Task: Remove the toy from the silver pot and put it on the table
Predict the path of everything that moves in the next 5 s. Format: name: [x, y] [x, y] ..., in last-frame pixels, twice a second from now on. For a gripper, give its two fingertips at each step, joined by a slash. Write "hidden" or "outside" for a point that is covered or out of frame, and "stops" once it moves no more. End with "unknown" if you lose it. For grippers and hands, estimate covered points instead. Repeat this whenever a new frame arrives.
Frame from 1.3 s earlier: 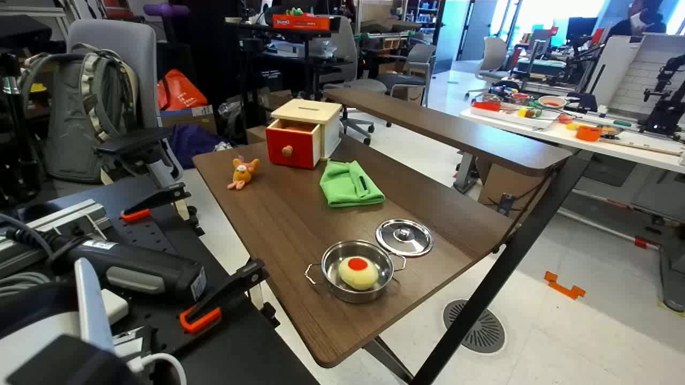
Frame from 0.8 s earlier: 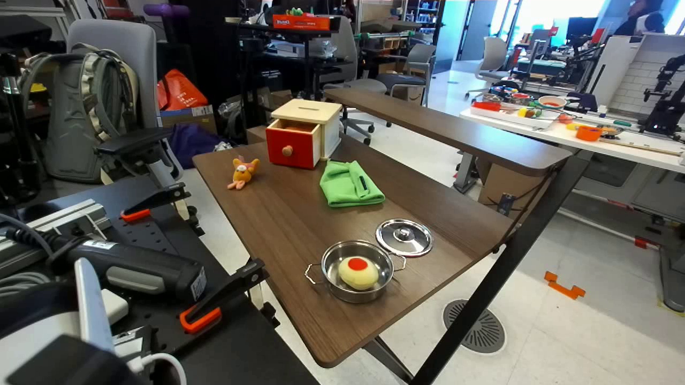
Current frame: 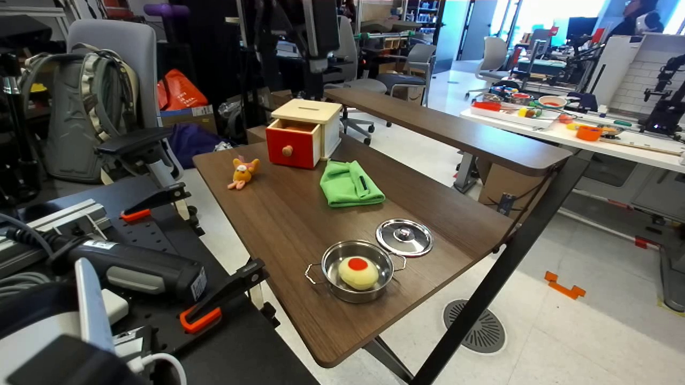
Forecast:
yellow plush toy with red spot: [358, 273] [358, 273] [358, 273] [358, 273] [358, 273] [363, 268] [375, 265] [370, 261] [365, 232] [342, 192] [332, 205]
silver pot: [356, 271] [356, 271] [356, 271] [356, 271] [356, 271] [360, 269] [371, 265] stops
gripper: [315, 94]/[275, 84] [341, 178]/[303, 156] [362, 229]/[324, 198] [367, 262]/[330, 226] [361, 276]/[338, 251] [362, 266]/[360, 263] [374, 263]/[373, 262] [370, 259]/[368, 258] [364, 228]/[363, 227] [339, 185]/[338, 184] [314, 190]/[313, 189]

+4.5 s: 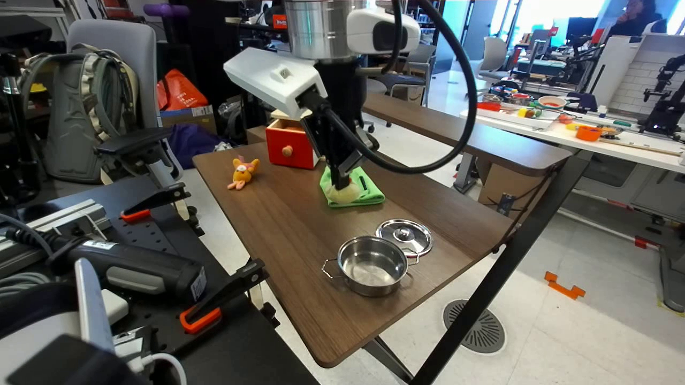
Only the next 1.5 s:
yellow plush toy with red spot: [342, 191] [333, 204] [323, 217] [317, 226]
gripper: [341, 187]/[340, 186] [315, 188]/[314, 187] [310, 216]/[308, 215] [323, 225]/[318, 222]

